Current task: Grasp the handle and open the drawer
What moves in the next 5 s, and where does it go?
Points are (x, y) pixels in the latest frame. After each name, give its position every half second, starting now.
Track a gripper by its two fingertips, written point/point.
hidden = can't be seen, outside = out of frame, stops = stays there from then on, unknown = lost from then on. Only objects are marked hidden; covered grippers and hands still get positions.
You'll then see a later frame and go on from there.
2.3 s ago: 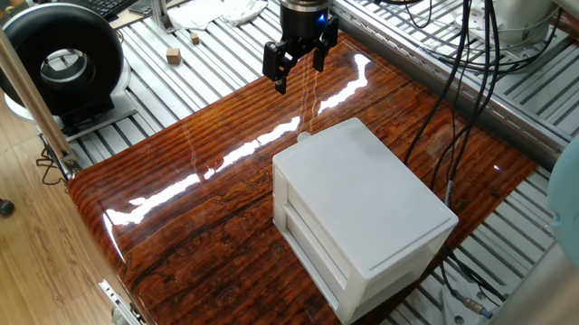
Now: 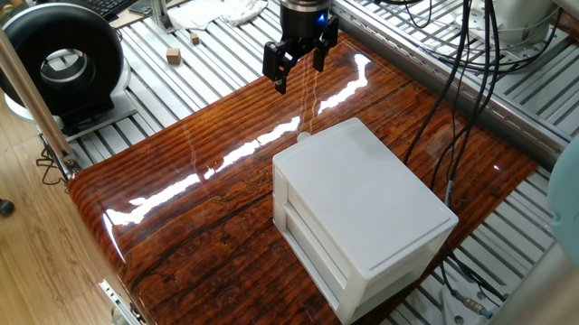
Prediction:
gripper: (282, 91)/(316, 72) (282, 91)/(316, 72) (282, 91)/(316, 72) (298, 87)/(299, 86) (284, 76)/(285, 75) (278, 89)/(279, 89) (281, 94)/(282, 93) (283, 93)/(286, 92) (279, 100)/(291, 96) (281, 104)/(295, 99) (284, 105)/(297, 100)

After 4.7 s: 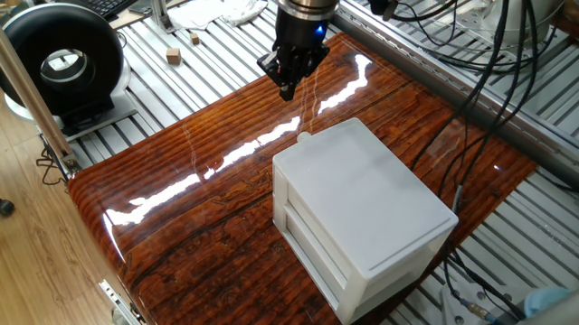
gripper: (278, 101)/(292, 96) (281, 104)/(296, 99) (284, 105)/(297, 100) (286, 109)/(301, 103) (285, 119)/(301, 111) (290, 126)/(306, 118) (293, 136)/(309, 127) (293, 141)/(309, 132) (294, 145)/(310, 137) (296, 147)/(308, 140) (297, 146)/(306, 141)

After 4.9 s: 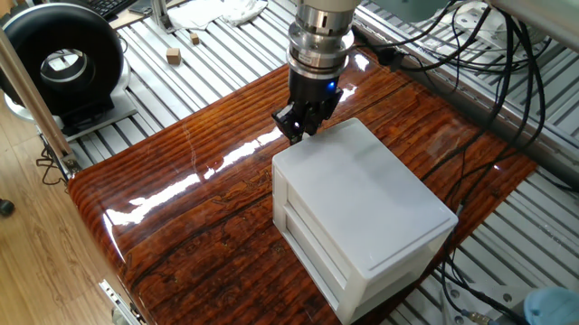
white plastic drawer with knob: (356, 204) (356, 203) (353, 201) (353, 200) (353, 200) (353, 200) (332, 179) (327, 174) (326, 173) (326, 173) (321, 168)
white plastic cabinet: (358, 218) (358, 218) (358, 218) (358, 218) (358, 218) (358, 218) (346, 209) (343, 206) stops
gripper: (297, 145)/(305, 141) (296, 144)/(304, 140) (295, 143)/(303, 138) (292, 141)/(299, 137) (287, 137)/(295, 133) (282, 133)/(290, 129) (277, 127)/(285, 123) (271, 121)/(278, 117) (267, 119)/(274, 115) (264, 114)/(271, 111) (261, 110)/(268, 106)

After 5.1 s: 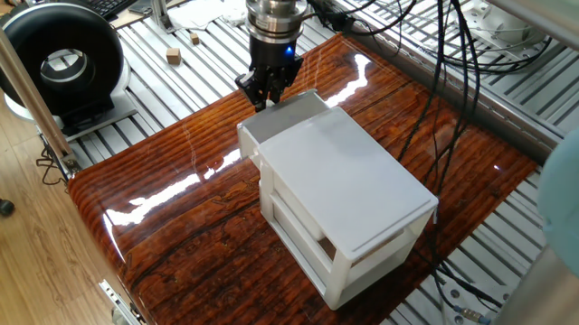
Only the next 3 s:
white plastic drawer with knob: (319, 166) (314, 158) (309, 153) stops
gripper: (259, 107)/(266, 104) (256, 103)/(263, 99) (254, 100)/(261, 97) (249, 101)/(263, 93) (246, 100)/(262, 91) (249, 90)/(263, 83) (259, 78)/(263, 76)

